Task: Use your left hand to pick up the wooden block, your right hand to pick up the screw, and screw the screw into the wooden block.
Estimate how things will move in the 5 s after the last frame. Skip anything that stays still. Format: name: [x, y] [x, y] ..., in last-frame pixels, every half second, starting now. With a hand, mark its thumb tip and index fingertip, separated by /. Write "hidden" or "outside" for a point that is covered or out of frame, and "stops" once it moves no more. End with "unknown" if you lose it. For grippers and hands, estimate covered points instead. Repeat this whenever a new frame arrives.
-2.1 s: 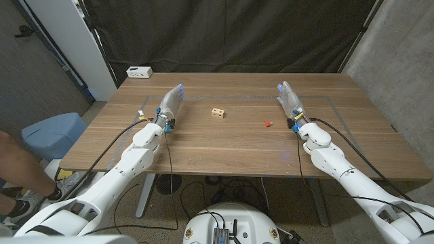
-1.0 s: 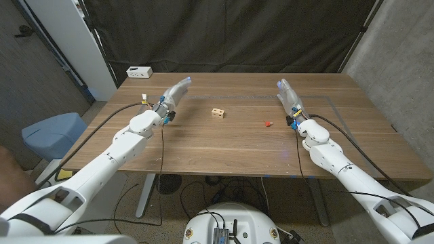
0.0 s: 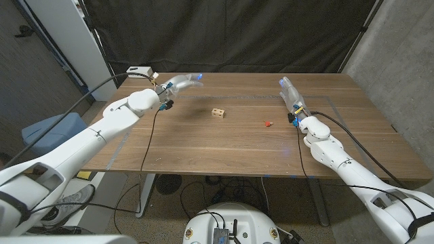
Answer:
left hand: [203, 85]/[200, 77] [205, 89]/[204, 79] [207, 95]/[211, 83] [209, 100]/[215, 87] [211, 104]/[218, 91] [212, 107]/[220, 94] [213, 111]/[222, 98] [214, 114]/[223, 102] [214, 117]/[224, 105] [214, 118]/[224, 107] [215, 119]/[224, 109]

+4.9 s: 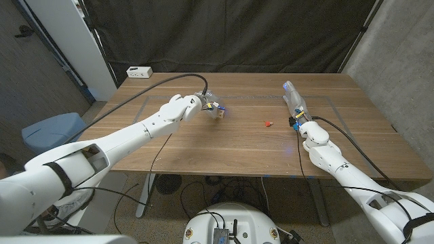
wooden block with holes: [218, 113] [218, 113] [218, 113] [217, 114] [219, 112] [221, 108] [225, 101] [229, 96] [233, 94] [236, 93] [238, 92]
left hand: [215, 119]/[224, 108] [215, 119]/[223, 110] [215, 118]/[222, 110] [215, 117]/[221, 110] [217, 115]/[222, 108] [220, 111]/[223, 104] [224, 106]/[224, 98] [228, 102]/[227, 93] [232, 99]/[231, 90] [235, 99]/[233, 89] [238, 98]/[236, 89]

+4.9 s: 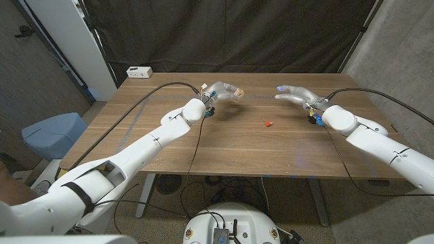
right hand: [276, 97]/[279, 89] [275, 101]/[276, 91] [275, 105]/[274, 93] [275, 108]/[273, 95] [274, 112]/[270, 98] [273, 116]/[268, 102] [271, 120]/[267, 106] [271, 123]/[266, 110] [271, 125]/[265, 113] [270, 127]/[264, 115] [270, 128]/[264, 117]

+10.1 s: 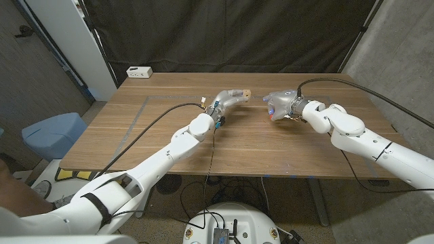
wooden block with holes: [245, 94] [248, 95] [249, 95] [251, 97] [253, 98] [256, 98] [258, 98] [261, 97] stops
red-headed screw: [272, 117] [274, 113] [276, 108] [277, 103] [277, 99] [278, 95] [278, 90] [279, 87] [279, 85] stops
left hand: [246, 99]/[241, 93] [250, 100]/[244, 94] [251, 100]/[245, 95] [253, 101]/[247, 96] [255, 102]/[249, 96] [257, 103]/[252, 97] [260, 102]/[254, 96] [262, 102]/[257, 96] [264, 102]/[258, 96] stops
right hand: [273, 119]/[271, 113] [274, 115]/[273, 108] [275, 111]/[275, 104] [276, 107]/[277, 100] [276, 102]/[278, 95] [277, 98]/[279, 91] [276, 92]/[280, 86] [277, 89]/[281, 83] [277, 86]/[281, 81] [277, 84]/[282, 79] [277, 82]/[283, 78]

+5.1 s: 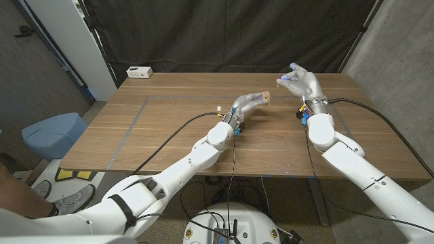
red-headed screw: [279, 83] [277, 82] [275, 81] [272, 81] [269, 82] [267, 83] [267, 85] [267, 86] stops
right hand: [277, 81]/[283, 78] [277, 81]/[281, 77] [275, 80]/[280, 76] [272, 80]/[277, 77] [269, 81]/[274, 78] [268, 83]/[272, 79] [267, 84]/[271, 81] [267, 86]/[271, 82] stops

